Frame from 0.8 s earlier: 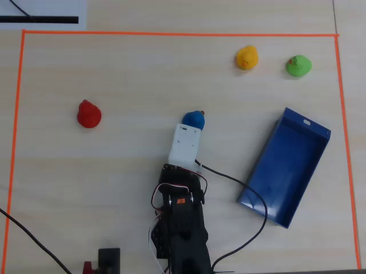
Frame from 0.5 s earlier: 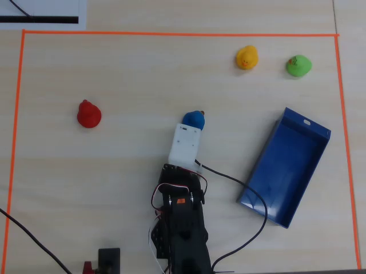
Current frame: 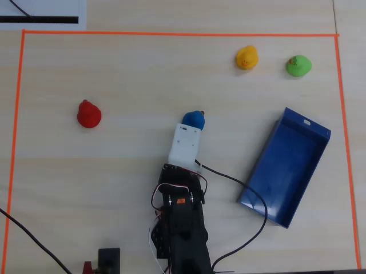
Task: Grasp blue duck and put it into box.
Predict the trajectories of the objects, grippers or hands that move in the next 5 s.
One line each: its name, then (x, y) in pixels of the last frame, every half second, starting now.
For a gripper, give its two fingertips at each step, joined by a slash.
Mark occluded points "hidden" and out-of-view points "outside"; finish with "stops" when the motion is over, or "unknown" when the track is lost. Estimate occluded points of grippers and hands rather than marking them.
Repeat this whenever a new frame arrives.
blue duck: (193, 120) (193, 120) (193, 120) (193, 120) (193, 120) (193, 120) (193, 120) (193, 120) (204, 118) (220, 114) (292, 156)
gripper: (176, 168)/(176, 168) (176, 168)/(176, 168) (176, 168)/(176, 168) (176, 168)/(176, 168) (176, 168)/(176, 168) (216, 114)/(187, 102) (224, 119)/(196, 106) (212, 125)/(185, 112) (209, 121)/(203, 119) (274, 105)/(270, 102) (303, 148)/(300, 145)

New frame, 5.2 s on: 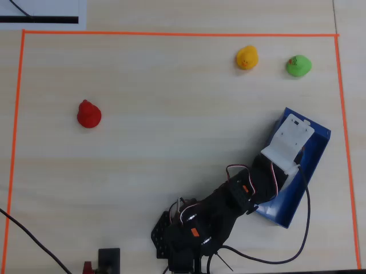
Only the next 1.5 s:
gripper: (301, 153)/(298, 151) (303, 113)/(278, 88) (183, 128)/(183, 128) (176, 167)/(176, 167)

